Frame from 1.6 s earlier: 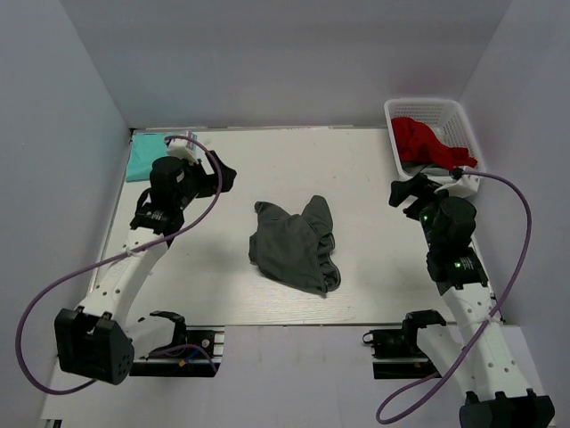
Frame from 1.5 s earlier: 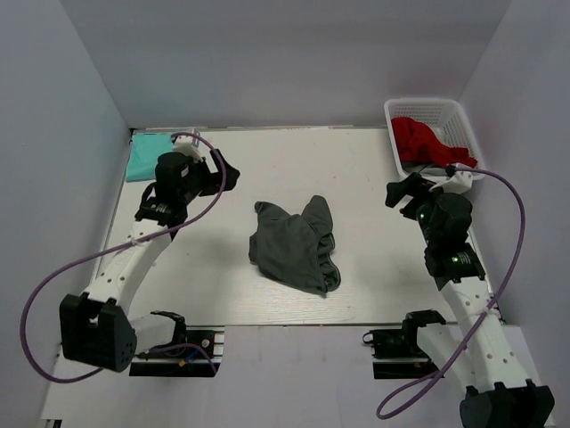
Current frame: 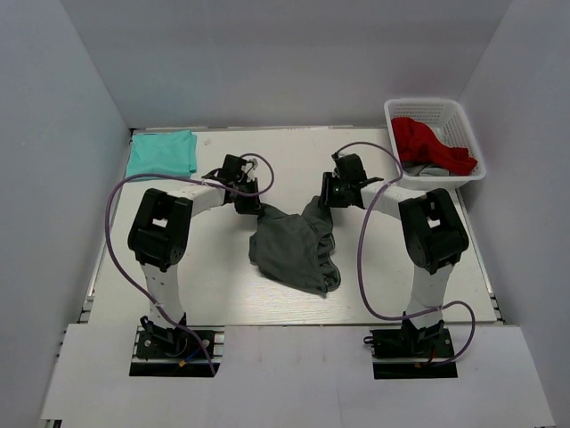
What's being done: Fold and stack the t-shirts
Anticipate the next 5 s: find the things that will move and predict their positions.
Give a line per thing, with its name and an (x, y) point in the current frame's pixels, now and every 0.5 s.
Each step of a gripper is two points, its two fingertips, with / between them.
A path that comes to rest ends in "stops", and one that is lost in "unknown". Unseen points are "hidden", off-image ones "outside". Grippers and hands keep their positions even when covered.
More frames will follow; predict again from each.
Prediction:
dark gray t-shirt: (295, 246) (293, 230) (292, 215) (290, 215) (282, 231) (289, 234) stops
robot's left gripper: (263, 213)/(263, 213) (259, 185)/(259, 185) (229, 136)/(229, 136) (165, 131)/(165, 131) (217, 149)/(218, 149) (200, 178)/(227, 170) (204, 197)/(230, 189) (211, 224)/(234, 217) (229, 211)/(255, 203) (293, 276)/(317, 291) (295, 297)/(313, 318)
robot's right gripper: (321, 203)/(328, 203) (331, 176)/(331, 176) (371, 140)/(371, 140) (441, 137)/(441, 137) (382, 168)/(382, 168) (354, 183)/(381, 188) (311, 245)/(334, 238) (300, 299)/(322, 286) (327, 247)/(355, 248) (366, 213)/(392, 225) (374, 208)/(398, 221)

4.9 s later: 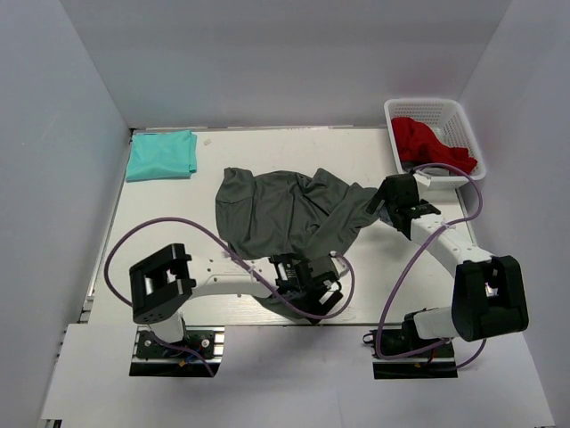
dark gray t-shirt: (289, 234) (289, 229) (290, 225) (291, 221) (292, 215) (321, 204) (331, 209) (341, 228) (323, 237) (295, 218) (289, 206)
robot's left gripper: (298, 294)/(319, 317) (301, 300)/(301, 300) (294, 269)/(294, 269) (289, 272)/(289, 272) (284, 257)/(284, 257) (275, 203)/(275, 203) (241, 173)/(241, 173) (223, 177)/(223, 177) (257, 171)/(257, 171) (234, 154)/(234, 154) (210, 134)/(236, 130)
robot's right gripper: (374, 209)/(399, 222) (373, 213)/(397, 225) (374, 202)/(394, 214) (377, 204)/(390, 212) (384, 206)/(384, 206) (416, 155)/(416, 155) (489, 125)/(489, 125) (535, 137)/(535, 137) (425, 157)/(425, 157) (375, 160)/(375, 160) (341, 143)/(365, 146)

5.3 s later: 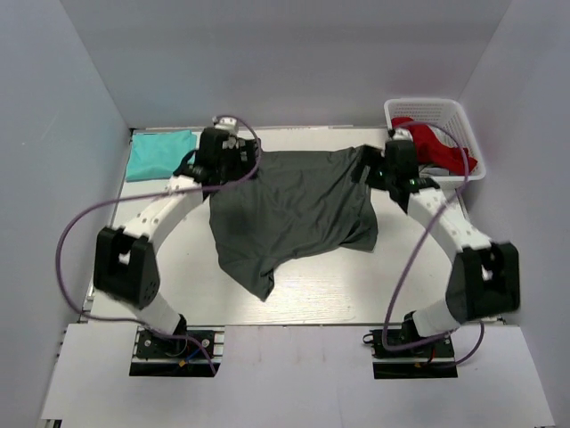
dark gray t-shirt: (289, 206) (289, 206) (289, 206) (289, 205) (295, 196) (299, 188) (304, 204) (309, 223) (295, 235) (280, 239) (280, 239)
robot's left gripper: (230, 170)/(258, 169) (255, 263)/(280, 268) (255, 293)/(275, 296) (263, 293)/(263, 293) (244, 244)/(244, 244) (219, 179)/(219, 179) (176, 140)/(176, 140) (186, 128)/(186, 128) (235, 152)/(256, 159) (219, 136)/(247, 138) (209, 207)/(237, 203)
robot's right gripper: (353, 173)/(378, 180) (368, 221)/(392, 234) (367, 231)/(391, 243) (369, 236)/(376, 239) (380, 230)/(380, 230) (407, 175)/(407, 175) (479, 134)/(479, 134) (499, 134)/(499, 134) (383, 167)/(386, 168) (355, 153)/(380, 158) (329, 207)/(352, 210)

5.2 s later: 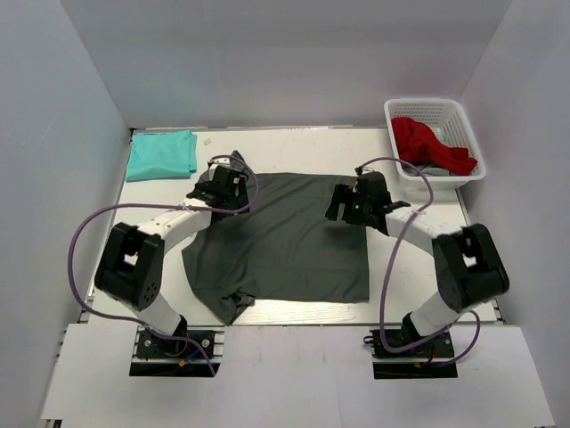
dark gray t-shirt: (280, 239) (281, 222) (283, 218) (284, 213) (285, 211) (285, 211) (285, 211) (287, 213) (288, 214) (289, 215) (287, 219)
robot's left gripper: (212, 210)/(240, 206) (225, 194)/(251, 192) (233, 175)/(259, 175) (228, 205)/(254, 202) (227, 217)/(252, 213) (236, 212)/(260, 208) (242, 216)/(266, 212) (243, 216)/(267, 213) (246, 216)/(269, 216) (233, 228)/(257, 222) (219, 240)/(244, 231)
robot's right gripper: (327, 214)/(350, 218) (339, 183)/(361, 192) (330, 152)/(353, 155) (269, 242)/(288, 232) (254, 281)/(269, 272) (259, 271)/(268, 267) (265, 273)/(265, 273) (279, 288)/(279, 288) (277, 292)/(288, 285) (266, 281)/(272, 277) (259, 291)/(259, 291)

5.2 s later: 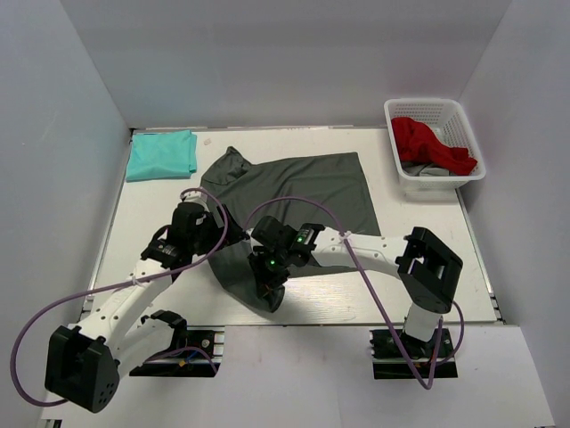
robot's left gripper: (219, 241)/(244, 232) (221, 243)/(246, 234) (235, 240)/(258, 233) (240, 261)/(261, 254) (237, 267)/(258, 258) stops
robot's right gripper: (257, 297)/(258, 296) (274, 289)/(283, 283) (275, 284)/(277, 281) (271, 281)/(271, 281) (285, 283)/(285, 283) (280, 292)/(285, 286) (276, 283)/(283, 277) (280, 280)/(280, 280) (300, 293)/(300, 293) (288, 297)/(295, 290) (273, 303)/(278, 293)

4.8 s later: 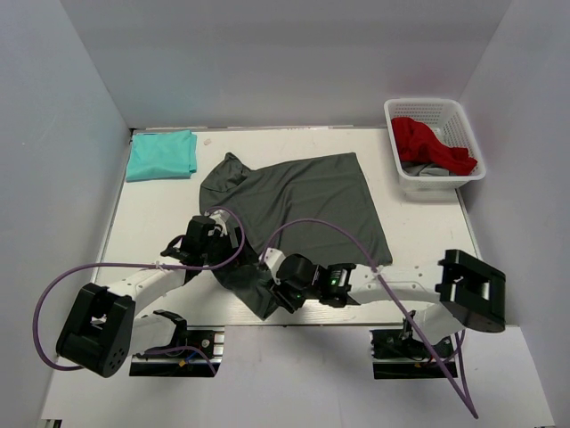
dark gray t-shirt: (290, 226) (290, 226) (290, 226) (290, 226) (290, 226) (290, 227) (292, 231) (297, 240) (297, 235) (293, 217) (290, 203)
robot's left gripper: (238, 265)/(259, 259) (238, 265)/(259, 260) (238, 265)/(259, 260) (237, 265)/(259, 260) (237, 265)/(258, 261) (236, 266)/(258, 261) (239, 247)/(260, 244) (238, 241)/(260, 236) (228, 212)/(253, 203) (230, 185)/(253, 178) (238, 154)/(261, 152)
robot's right gripper: (277, 302)/(283, 293) (266, 291)/(270, 286) (274, 290)/(274, 290) (283, 300)/(283, 300) (276, 302)/(292, 281) (280, 287)/(293, 276) (286, 296)/(286, 296) (281, 301)/(301, 290) (314, 236)/(341, 233) (334, 213)/(359, 216) (331, 193)/(355, 197)

